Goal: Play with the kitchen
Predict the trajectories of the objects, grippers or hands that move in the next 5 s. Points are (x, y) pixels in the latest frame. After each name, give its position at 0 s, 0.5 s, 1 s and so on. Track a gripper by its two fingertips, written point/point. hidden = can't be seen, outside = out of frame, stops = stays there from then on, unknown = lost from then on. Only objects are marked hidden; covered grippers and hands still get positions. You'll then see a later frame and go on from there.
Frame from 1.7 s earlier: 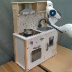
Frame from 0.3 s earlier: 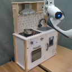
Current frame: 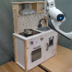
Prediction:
gripper: outside/(44, 7) (45, 2)/(45, 9) (46, 5)/(46, 12) (46, 9)/(47, 16) (46, 13)/(48, 19) (46, 19)/(48, 24) (45, 24)/(48, 27) (44, 28)/(48, 30) (44, 33)/(48, 34) (45, 36)/(49, 37) (46, 37)/(49, 39)

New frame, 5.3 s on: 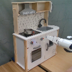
gripper: (46, 37)/(50, 39) (47, 37)/(50, 39) (48, 37)/(50, 40) (47, 37)/(49, 40) (46, 37)/(48, 40) (45, 37)/(47, 41) (44, 37)/(46, 41) (42, 37)/(44, 41) (40, 37)/(42, 41) (41, 39)/(41, 39) (41, 39)/(41, 39)

